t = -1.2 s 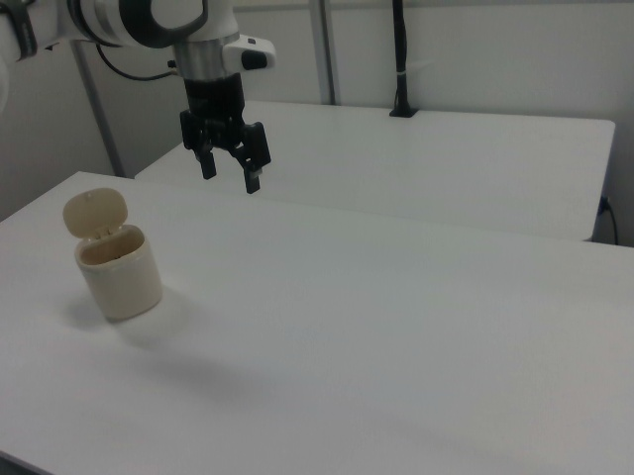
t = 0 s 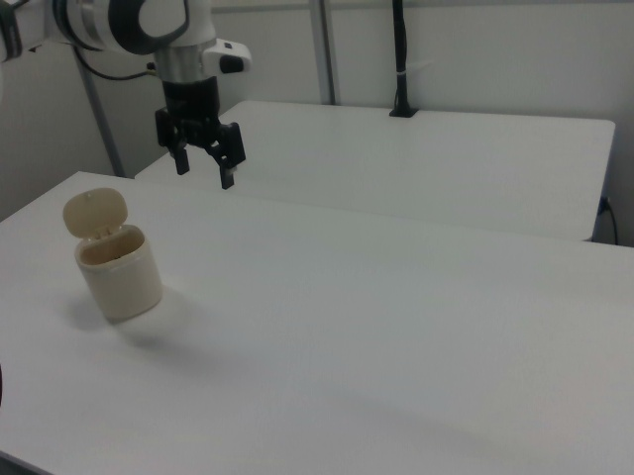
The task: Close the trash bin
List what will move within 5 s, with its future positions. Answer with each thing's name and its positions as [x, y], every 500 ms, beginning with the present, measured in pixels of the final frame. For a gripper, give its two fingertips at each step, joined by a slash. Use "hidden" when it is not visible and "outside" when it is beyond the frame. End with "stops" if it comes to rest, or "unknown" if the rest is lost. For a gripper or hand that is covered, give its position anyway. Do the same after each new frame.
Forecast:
cream trash bin lid: [95, 213] [95, 213] [95, 213] [95, 213] [96, 215] [98, 220] [103, 231] [108, 241] stops
gripper: [229, 187]/[189, 174] [173, 175]/[151, 174] [125, 151]/[124, 151] [96, 162]/[95, 162] [100, 185]/[100, 185] [102, 199]/[101, 200] [107, 223]/[107, 223] [116, 250]/[116, 250] [117, 251]/[117, 251] [130, 218]/[128, 219] [223, 193]/[197, 195]

